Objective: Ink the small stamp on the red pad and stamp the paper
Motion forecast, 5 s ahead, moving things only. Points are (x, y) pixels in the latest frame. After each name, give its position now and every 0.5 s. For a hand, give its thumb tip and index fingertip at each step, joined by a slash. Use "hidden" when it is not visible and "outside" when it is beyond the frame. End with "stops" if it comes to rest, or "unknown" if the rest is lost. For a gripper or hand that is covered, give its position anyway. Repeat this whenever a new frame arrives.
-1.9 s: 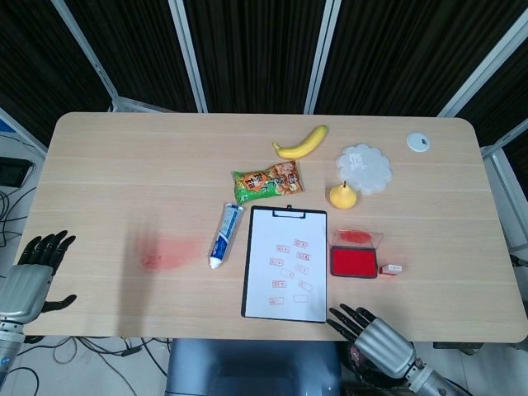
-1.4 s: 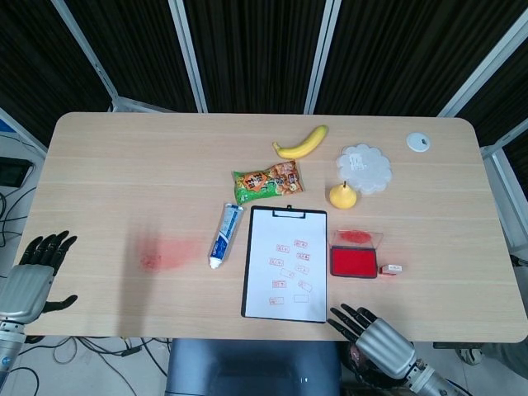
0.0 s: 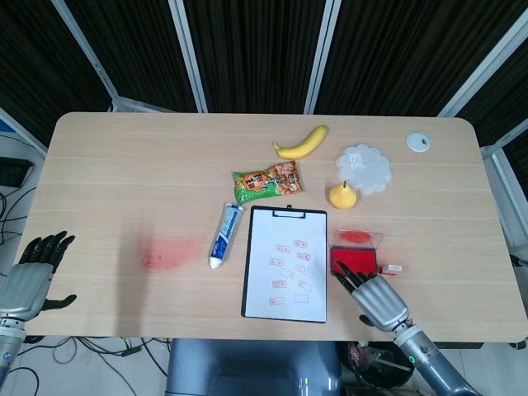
small white and red stamp: (390, 270) hidden hidden hidden (390, 270) (390, 270) (390, 270) (390, 269) (381, 267) (361, 264) (347, 261)
right robot hand: (361, 318)/(332, 271) (362, 292)/(348, 251) (365, 278)/(360, 247) (374, 275)/(371, 251) (381, 275)/(379, 256) (384, 274)/(382, 261) (386, 273)/(386, 264) (387, 273)/(386, 263) (377, 271)/(376, 261) (357, 268)/(357, 258) (344, 266)/(343, 255)

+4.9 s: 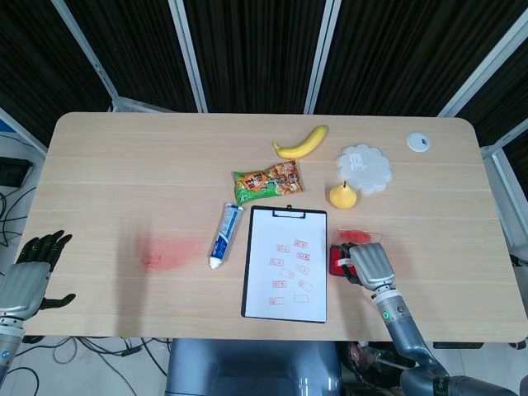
small white and red stamp: (347, 262) (348, 258) (346, 257) (346, 257) (347, 257) (346, 260) (349, 264) (348, 265) (349, 264) (339, 260) (308, 259)
right robot hand: (344, 266)/(343, 256) (345, 262)/(344, 252) (343, 262)/(342, 252) (343, 262)/(342, 252) (344, 262)/(344, 252) (343, 264)/(342, 254) (346, 268)/(345, 258) (346, 269)/(345, 259) (346, 269)/(345, 259) (336, 264)/(335, 254) (306, 265)/(303, 254)

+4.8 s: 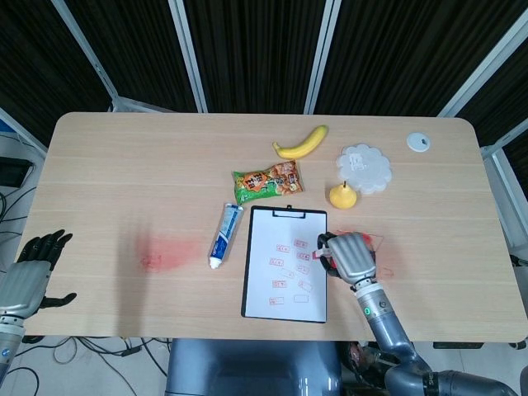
small white and red stamp: (323, 253) (284, 268) (266, 272) (265, 272) (266, 273) stops
right robot hand: (322, 258)/(320, 247) (281, 274)/(278, 263) (262, 277)/(259, 266) (262, 277)/(258, 266) (262, 278)/(258, 267) stops

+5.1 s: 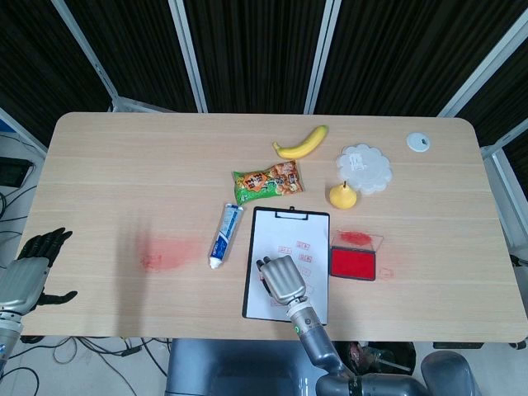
small white and red stamp: (268, 276) (270, 264) (309, 248) (370, 256) (386, 262) (393, 266) (396, 269) (398, 271) stops
right robot hand: (264, 280)/(261, 271) (265, 270)/(262, 259) (304, 254)/(301, 243) (365, 261)/(364, 250) (382, 266)/(381, 257) (388, 270)/(388, 260) (391, 273)/(392, 263) (393, 276)/(394, 266) stops

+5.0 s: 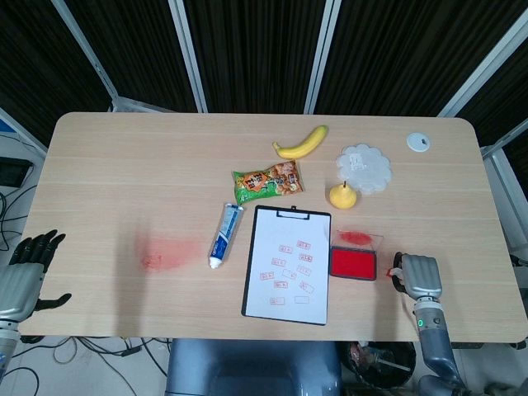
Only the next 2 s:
right robot hand: (394, 277)/(395, 266) (394, 278)/(394, 265) (395, 281)/(394, 252) (400, 288)/(401, 238) (418, 291)/(418, 234)

